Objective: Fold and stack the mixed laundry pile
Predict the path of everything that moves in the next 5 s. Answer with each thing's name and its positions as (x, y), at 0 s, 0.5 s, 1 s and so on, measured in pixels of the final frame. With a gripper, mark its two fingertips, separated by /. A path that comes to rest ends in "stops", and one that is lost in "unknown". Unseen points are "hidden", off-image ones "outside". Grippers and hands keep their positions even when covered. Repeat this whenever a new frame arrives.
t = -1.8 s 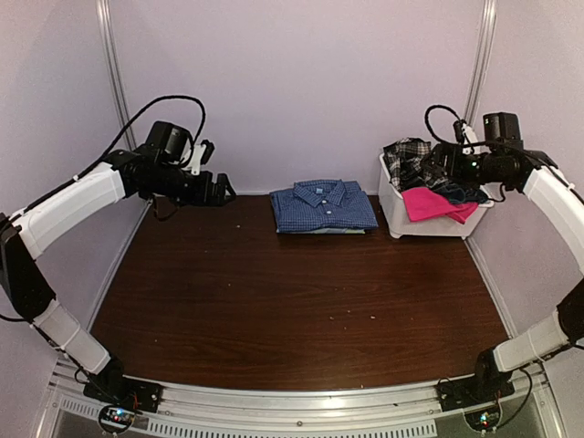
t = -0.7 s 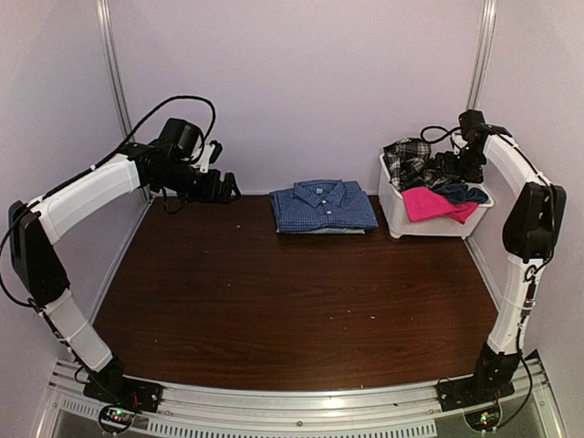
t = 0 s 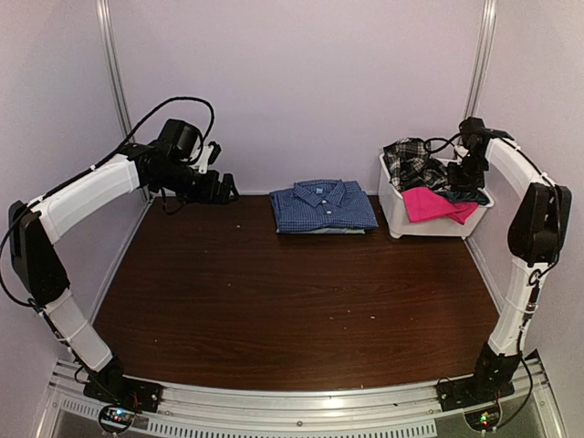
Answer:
blue T-shirt: (461, 194) (458, 169) (439, 155) (404, 148) (369, 140) (345, 179) (332, 262) (324, 316) (303, 308) (280, 300) (265, 292)
black and white plaid garment: (413, 164) (413, 162) (417, 164) (424, 167) (432, 171) stops
robot's left gripper: (207, 198)/(238, 198) (207, 199)/(238, 198) (207, 197)/(238, 196) (213, 193)/(243, 191) (212, 188)/(242, 184) (197, 187)/(228, 179) (187, 209)/(219, 204) (228, 295)/(250, 301) (204, 287)/(213, 286) (176, 264)/(200, 257) (170, 308)/(197, 297)
robot's right gripper: (453, 189)/(461, 190) (462, 136)/(463, 136) (479, 66)/(480, 67) outside outside outside (405, 171)/(434, 182) (394, 254)/(416, 255) (376, 286)/(395, 286) (331, 298)/(353, 288) (328, 301)/(337, 294)

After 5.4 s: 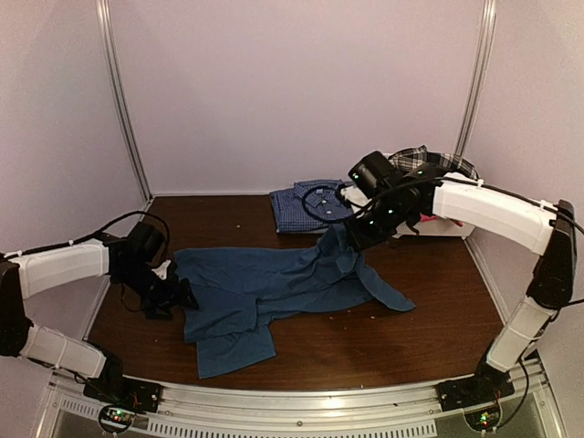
blue T-shirt: (270, 287) (267, 283) (261, 278) (253, 278) (245, 277) (245, 277) (245, 276) (247, 264) (247, 227) (235, 198) (245, 226)
robot's left gripper: (174, 317)/(198, 307) (201, 315)/(202, 314) (189, 209)/(190, 208) (184, 203)/(184, 203) (175, 195)/(176, 195) (176, 196)/(177, 196) (176, 196)/(176, 195) (167, 192)/(167, 192) (103, 116)/(104, 116) (45, 59)/(45, 58) (105, 78)/(106, 77)
robot's right gripper: (350, 245)/(351, 245) (384, 278)/(385, 278) (394, 278)/(404, 275) (364, 262)/(379, 254) (329, 305)/(338, 291) (318, 311)/(333, 295) (346, 284)/(349, 282) (350, 259)/(351, 259) (405, 199)/(406, 199) (423, 153)/(423, 152) (406, 198)/(407, 198)

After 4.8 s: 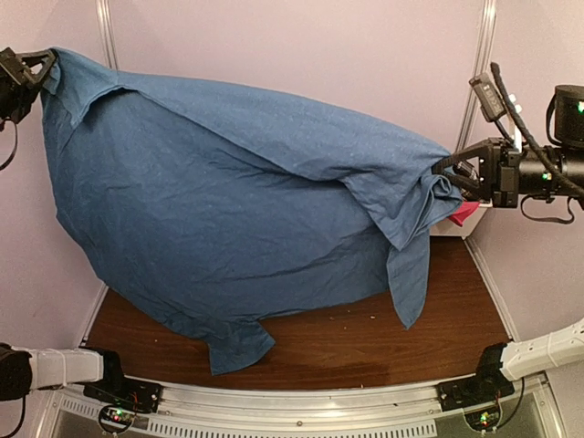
blue T-shirt: (235, 197) (257, 260) (250, 288) (250, 288) (258, 306) (262, 310) (265, 312) (265, 312) (272, 307) (281, 306) (280, 305)
robot's left gripper: (60, 55)/(61, 55) (168, 140)/(174, 134) (171, 207)/(197, 193) (180, 289)/(195, 283) (159, 295)/(170, 291) (162, 275)/(173, 271) (169, 280)/(182, 276) (172, 278)/(185, 275) (174, 277)/(187, 274) (175, 267)/(190, 264) (204, 264)/(215, 261)
robot's right gripper: (430, 168)/(430, 168) (383, 228)/(392, 233) (359, 234)/(382, 238) (340, 306)/(358, 301) (362, 351)/(376, 347) (367, 296)/(380, 292) (363, 323)/(374, 315) (375, 312)/(375, 312) (402, 251)/(402, 251) (411, 237)/(428, 228) (365, 278)/(376, 274)

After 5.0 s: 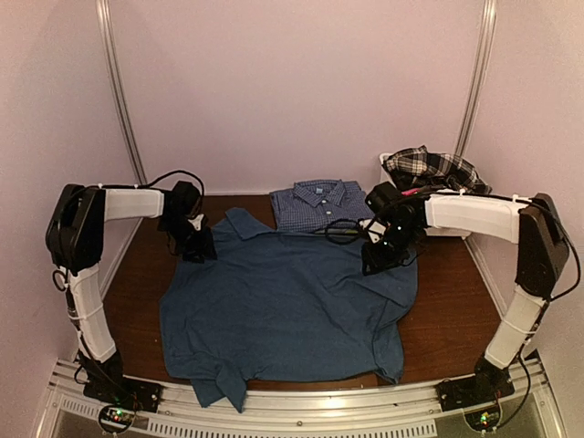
blue T-shirt: (281, 306) (267, 298) (261, 294) (257, 292) (257, 292) (257, 292) (257, 292) (259, 293) (266, 295) stops
robot's left gripper: (204, 261)/(216, 258) (178, 264)/(183, 262) (169, 254)/(189, 247) (201, 330)/(227, 330) (209, 354)/(235, 357) (188, 379)/(211, 384) (184, 383)/(209, 389) (199, 376)/(199, 376) (158, 347)/(159, 347) (163, 344)/(164, 344) (169, 341)/(169, 340)
robot's right gripper: (365, 273)/(377, 269) (361, 269)/(372, 265) (360, 238)/(378, 235) (380, 329)/(405, 329) (371, 324)/(385, 321) (379, 316)/(380, 316) (378, 314)/(379, 314) (379, 310)/(380, 310) (392, 324)/(393, 324) (390, 332)/(406, 335) (366, 321)/(383, 314)

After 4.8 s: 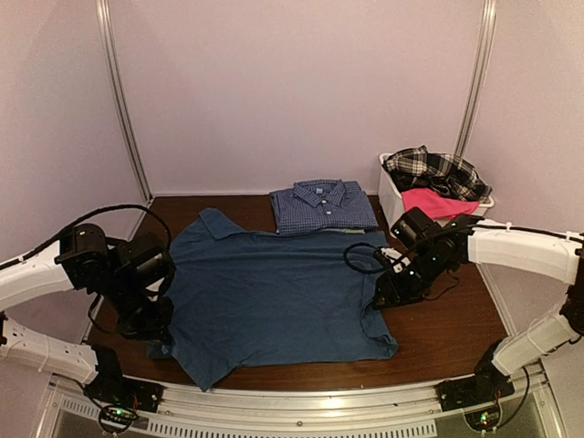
blue T-shirt: (267, 297) (267, 297) (271, 297) (273, 294) (271, 281) stops
robot's left gripper: (168, 342)/(169, 342) (170, 338)/(170, 338) (164, 325)/(164, 325) (167, 307)/(167, 307) (167, 263)/(167, 262) (189, 241)/(189, 241) (180, 240)/(196, 238) (145, 286)/(167, 277) (141, 299)/(159, 292) (143, 300)/(161, 296) (150, 302)/(164, 300)
robot's right gripper: (373, 309)/(391, 306) (373, 342)/(386, 331) (413, 324)/(413, 324) (401, 338)/(402, 338) (400, 309)/(400, 309) (397, 296)/(397, 297) (391, 284)/(399, 294) (399, 299)/(414, 312) (393, 311)/(406, 320) (392, 307)/(404, 313) (391, 310)/(401, 314)

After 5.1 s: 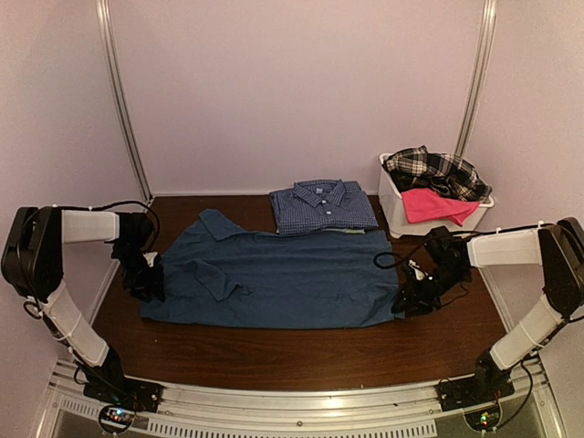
blue T-shirt: (271, 278) (271, 278) (272, 278) (276, 285) (276, 286) (276, 285) (278, 283) (281, 280) (280, 281) (283, 288) (288, 296)
robot's left gripper: (152, 301)/(164, 300) (158, 303)/(159, 303) (145, 297)/(145, 297) (137, 306)/(147, 306) (178, 297)/(190, 296) (200, 310)/(213, 305) (225, 290)/(237, 284) (230, 252)/(244, 248) (192, 294)/(208, 289) (155, 327)/(172, 323) (160, 314)/(177, 311)
robot's right gripper: (392, 311)/(399, 314) (397, 315)/(397, 315) (405, 318)/(406, 318) (406, 329)/(411, 331) (388, 290)/(399, 295) (377, 320)/(386, 324) (377, 320)/(385, 324) (377, 320)/(386, 324) (378, 305)/(386, 308) (381, 326)/(390, 329) (388, 328)/(398, 330)

